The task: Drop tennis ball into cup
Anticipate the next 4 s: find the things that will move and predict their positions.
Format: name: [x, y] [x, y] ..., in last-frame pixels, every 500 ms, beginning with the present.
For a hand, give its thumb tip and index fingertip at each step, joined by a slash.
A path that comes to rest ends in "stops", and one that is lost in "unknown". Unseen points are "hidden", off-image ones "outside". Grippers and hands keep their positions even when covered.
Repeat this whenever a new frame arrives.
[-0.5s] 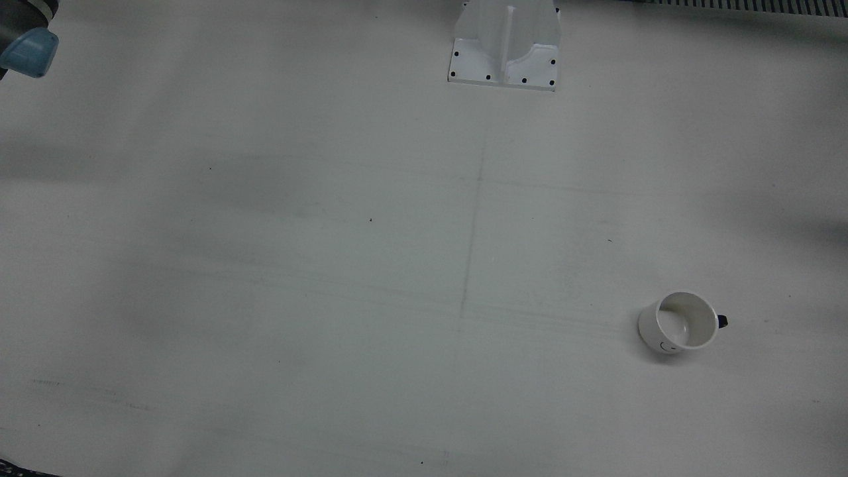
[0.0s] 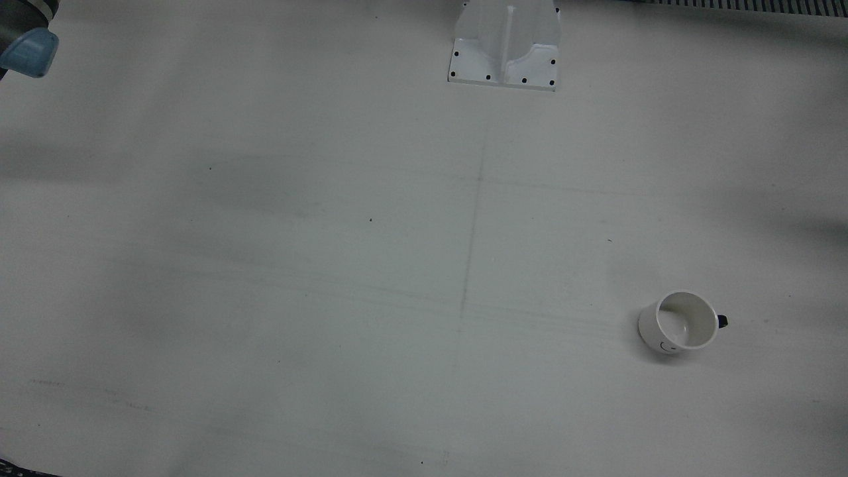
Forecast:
yellow tennis ball: hidden hidden [788, 281] [782, 284] [773, 289] [755, 296] [725, 308] [695, 320] [678, 326]
five-fingered robot hand: outside outside [729, 262]/[758, 294] [724, 265]/[753, 297] [717, 269]/[745, 300] [713, 272]/[741, 302] outside outside outside

